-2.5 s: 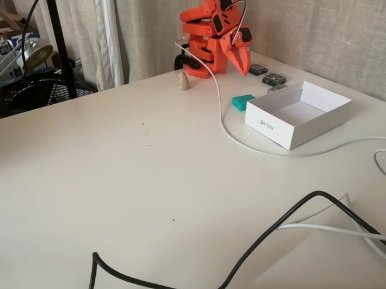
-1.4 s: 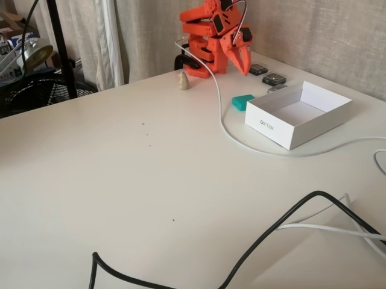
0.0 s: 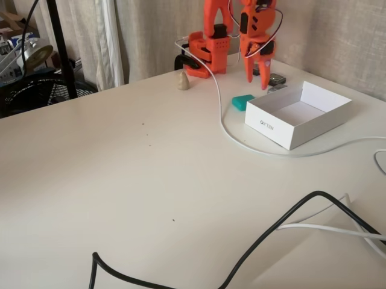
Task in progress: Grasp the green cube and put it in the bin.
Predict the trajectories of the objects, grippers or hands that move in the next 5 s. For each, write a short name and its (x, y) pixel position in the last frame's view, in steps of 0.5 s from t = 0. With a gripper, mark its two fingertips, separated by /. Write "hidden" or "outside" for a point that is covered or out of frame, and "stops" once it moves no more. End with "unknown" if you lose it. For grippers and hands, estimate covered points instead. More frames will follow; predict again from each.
teal green block: (244, 102) (243, 102) (242, 102) (242, 102) (242, 101) (247, 93) (291, 67) (293, 95) (292, 111) (292, 124) (292, 124)
orange robot gripper: (250, 82)/(264, 90) (242, 90)/(256, 101) (240, 95)/(256, 106) (239, 97)/(255, 107) (239, 98)/(254, 107) (244, 89)/(259, 99) (283, 68)/(306, 66) (284, 93)/(308, 96) (289, 84)/(320, 76) (290, 75)/(325, 60) (271, 70)/(297, 54)

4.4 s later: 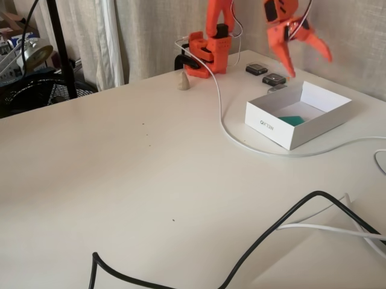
orange robot gripper: (294, 76)/(330, 61) (275, 71)/(303, 55) (256, 66)/(275, 49) (249, 69)/(251, 68) (244, 76)/(245, 75) stops

